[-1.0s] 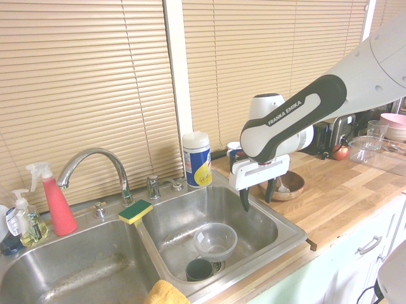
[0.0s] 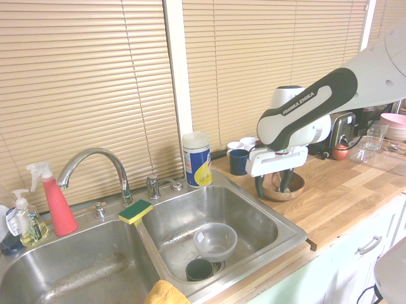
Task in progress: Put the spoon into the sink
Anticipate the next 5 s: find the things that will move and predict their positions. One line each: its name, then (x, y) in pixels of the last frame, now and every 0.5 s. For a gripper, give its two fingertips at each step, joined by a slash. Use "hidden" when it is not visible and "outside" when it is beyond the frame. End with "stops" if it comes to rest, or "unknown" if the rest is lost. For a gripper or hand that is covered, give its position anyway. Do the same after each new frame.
metal spoon: (281, 181) (281, 181) (281, 181) (281, 181) (281, 181) (281, 181) (280, 181) (276, 180) (275, 178) (276, 174) (268, 165)
robot gripper: (261, 198)/(282, 192) (273, 187)/(294, 183) (273, 183)/(293, 181) (269, 180)/(289, 180) (266, 178)/(285, 181) (264, 178)/(282, 182) (269, 180)/(280, 183) (271, 183)/(274, 184) (270, 181)/(273, 183) (271, 176)/(274, 177) (262, 166)/(265, 167)

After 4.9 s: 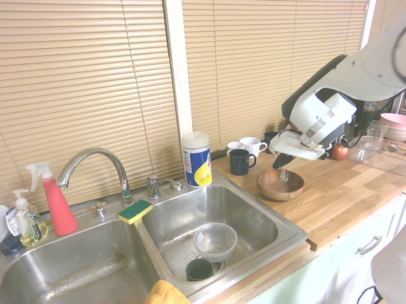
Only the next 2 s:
metal spoon: (279, 166) (236, 161) (220, 203) (209, 230) (201, 245)
robot gripper: (273, 167)/(277, 168) (231, 162)/(234, 163) (213, 202)/(215, 201) (203, 230)/(206, 228) (198, 248)/(202, 245)

